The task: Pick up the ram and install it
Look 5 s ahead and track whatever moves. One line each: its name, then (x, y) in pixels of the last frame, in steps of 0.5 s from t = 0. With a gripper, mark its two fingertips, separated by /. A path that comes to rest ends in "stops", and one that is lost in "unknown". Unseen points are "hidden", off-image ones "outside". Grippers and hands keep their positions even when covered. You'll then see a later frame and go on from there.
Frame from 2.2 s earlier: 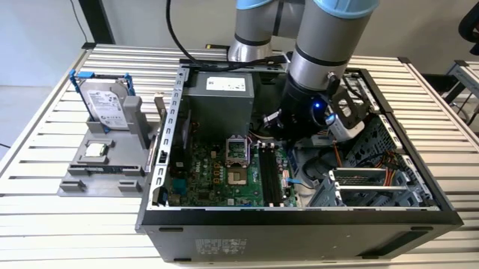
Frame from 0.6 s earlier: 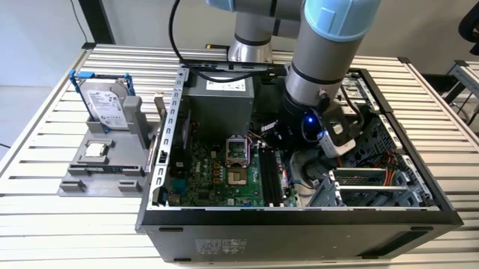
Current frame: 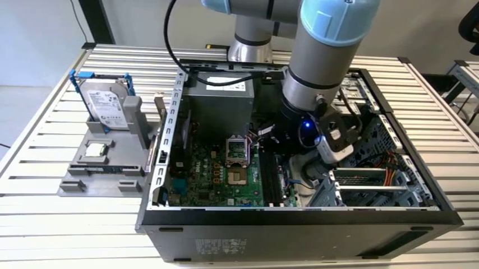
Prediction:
RAM stick: (284, 164) (282, 166) (281, 168) (280, 170) stops
gripper: (283, 162)/(283, 162) (281, 166)/(281, 166) (281, 168)/(281, 168) (280, 170)/(280, 170) stops

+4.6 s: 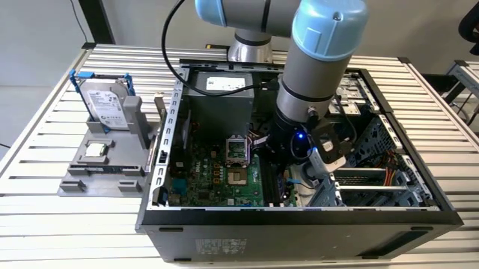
gripper: (279, 171)/(279, 171) (279, 172)/(279, 172) (278, 173)/(278, 173) (278, 173)/(278, 173) (300, 170)/(259, 169) (302, 166)/(260, 165) (305, 160)/(262, 159) (284, 157)/(284, 157) (285, 154)/(285, 154) (286, 151)/(286, 151) (287, 148)/(287, 148)

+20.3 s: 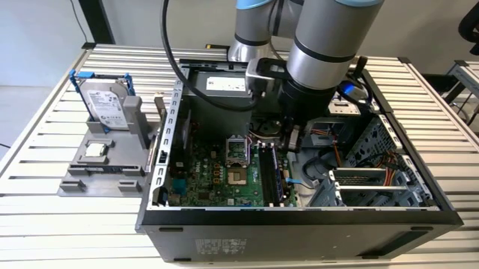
gripper: (282, 150)/(282, 150) (282, 150)/(282, 150) (282, 150)/(282, 150) (281, 151)/(281, 151) (281, 151)/(281, 151) (281, 152)/(281, 152) (282, 152)/(282, 152) (282, 154)/(282, 154) (282, 156)/(282, 156) (281, 157)/(281, 157) (281, 163)/(281, 163)

